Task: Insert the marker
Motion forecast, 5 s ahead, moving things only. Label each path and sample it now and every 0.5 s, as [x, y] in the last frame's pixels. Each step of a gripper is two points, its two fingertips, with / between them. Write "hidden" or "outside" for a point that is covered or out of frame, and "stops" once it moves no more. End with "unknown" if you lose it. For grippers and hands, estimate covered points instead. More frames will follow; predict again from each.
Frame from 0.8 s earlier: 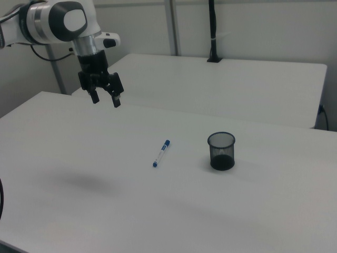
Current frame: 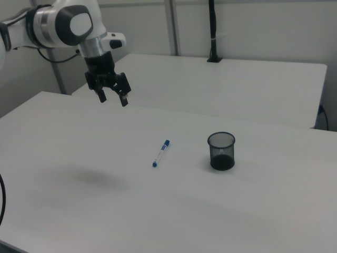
blue and white marker: [161, 153] [161, 153] [161, 153] [161, 153] [161, 153] [168, 143] [181, 125] [207, 115] [227, 111] [224, 126] [222, 141]
gripper: [125, 105]/[105, 101] [149, 119]/[129, 116] [170, 135]/[152, 132] [174, 144]/[161, 142] [172, 148]/[164, 146] [170, 144]/[167, 143] [191, 119]/[187, 118] [222, 95]/[218, 94] [238, 101]/[234, 100] [237, 114]/[233, 113] [235, 115]/[220, 110]

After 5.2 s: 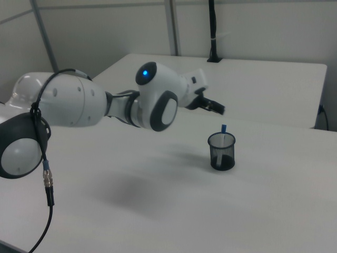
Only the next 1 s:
gripper: [224, 112]/[205, 106] [174, 106]/[155, 103] [136, 104]/[116, 102]

